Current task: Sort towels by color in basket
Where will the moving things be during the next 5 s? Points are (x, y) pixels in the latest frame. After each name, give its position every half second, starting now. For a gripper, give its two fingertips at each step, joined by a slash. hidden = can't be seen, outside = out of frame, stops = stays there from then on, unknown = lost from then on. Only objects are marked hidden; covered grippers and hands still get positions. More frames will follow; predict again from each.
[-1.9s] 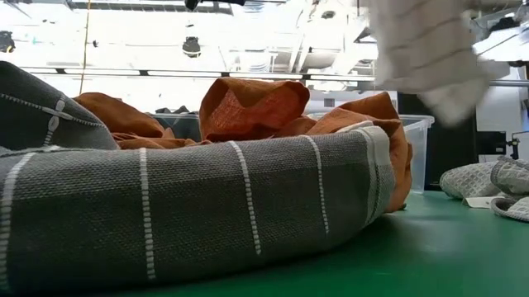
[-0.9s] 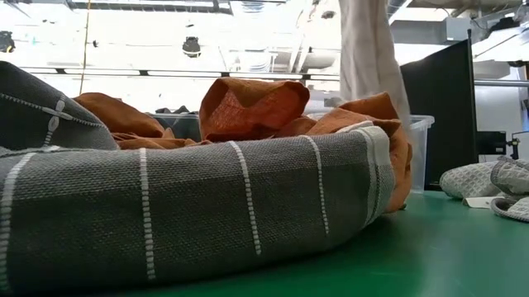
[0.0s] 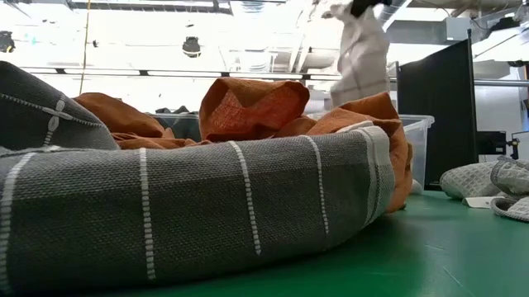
white checked towel: (362, 97) (367, 113) (371, 129) (372, 133) (372, 135) (372, 136) (374, 137) (369, 135) (371, 138) (376, 145) (381, 151)
robot's right gripper: (351, 23)/(352, 24) (360, 85)/(361, 85) (359, 127)/(361, 127) (347, 153)/(354, 154) (328, 120)/(344, 130) (348, 74)/(347, 84) (353, 113)/(353, 113) (339, 94)/(339, 94) (340, 141)/(340, 141) (339, 149)/(341, 150) (346, 100)/(358, 109)

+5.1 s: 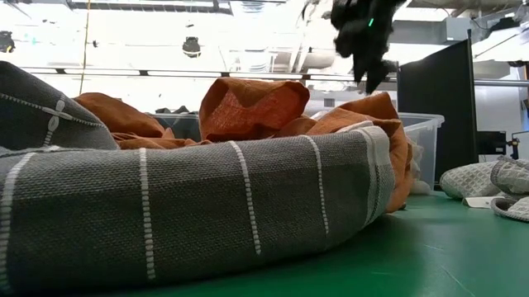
light gray cloth: hidden hidden hidden hidden hidden (429, 88) (286, 15) (374, 58) (367, 113) hidden hidden
robot's right gripper: (354, 81)/(366, 94) (444, 64)/(446, 85) outside outside outside outside outside outside (356, 82)/(356, 82) (360, 139)/(365, 139) (356, 109)/(372, 118)

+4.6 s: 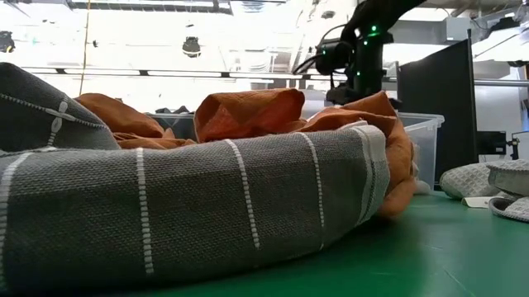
gray patterned oven mitt: (484, 181) (484, 181) (484, 181) (484, 181) (484, 182) (447, 159) (342, 104) (355, 108) (369, 112) (382, 117) (389, 122)
gray patterned pot holder: (517, 191) (517, 191) (517, 191) (517, 192) (517, 193) (511, 192) (489, 196) stops
robot's right gripper: (359, 142)/(365, 143) (360, 95)/(375, 104) (429, 90)/(436, 100) (481, 159)/(485, 157) (516, 191)/(514, 189) (442, 148)/(442, 149) (308, 29)/(308, 30) (341, 5)/(341, 5) (371, 69)/(372, 69) (318, 114)/(319, 114) (358, 151)/(365, 153)

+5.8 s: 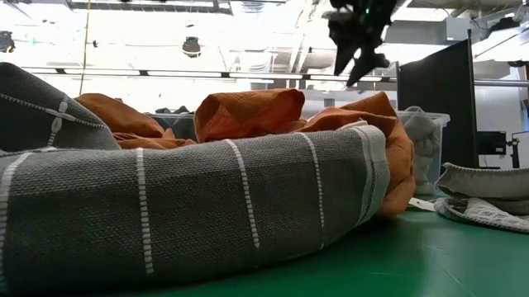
orange towel: (304, 148) (304, 148) (305, 150) (298, 147) (250, 111) (202, 75) (172, 47) (167, 29) (171, 57) (174, 84) (178, 112)
robot's left gripper: (164, 8)/outside (177, 73)/(162, 50) (228, 143)/(215, 128) (235, 145)/(235, 144) outside outside outside outside outside (193, 27)/(193, 27) (169, 103)/(169, 103)
robot's right gripper: (335, 74)/(348, 87) (334, 37)/(352, 55) outside/(373, 3) outside/(370, 6) outside/(372, 0) outside/(356, 12) outside/(349, 15) outside/(348, 16) (330, 5)/(349, 23) (323, 5)/(341, 22) (322, 1)/(340, 19)

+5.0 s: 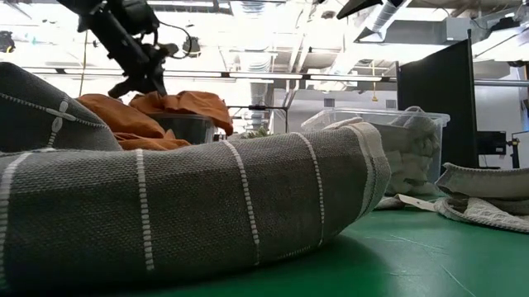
robot's left gripper: (169, 103)/(169, 103) (153, 152)/(156, 151) (161, 117)/(172, 112) (182, 101)/(191, 97) (162, 152)/(170, 150) (160, 91)/(166, 89) (171, 111)/(175, 109) (176, 120)/(181, 116) (182, 120)/(182, 120) (161, 89)/(161, 89) (151, 139)/(151, 139)
robot's right gripper: (322, 1)/(340, 19) (321, 1)/(339, 19) (321, 1)/(339, 19) outside/(339, 18) outside/(339, 15) outside/(339, 15) outside/(335, 8) outside/(334, 8) outside/(334, 7) outside/(332, 3) outside

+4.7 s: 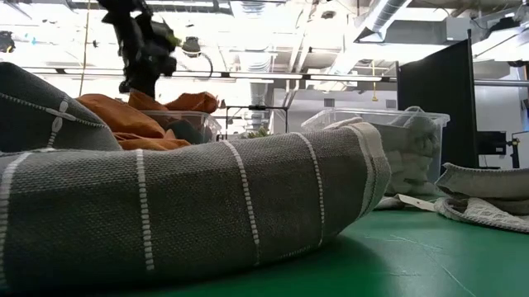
orange towel: (171, 111) (171, 111) (172, 111) (172, 111) (172, 114) (173, 116) (173, 118) (173, 118) (166, 120) stops
robot's left gripper: (152, 107)/(152, 107) (149, 143)/(149, 143) (163, 98)/(170, 92) (147, 97)/(154, 97) (143, 121)/(151, 117) (146, 155)/(155, 153) (162, 117)/(170, 114) (196, 100)/(199, 95) (173, 137)/(177, 133) (166, 84)/(175, 78) (186, 116)/(196, 110)

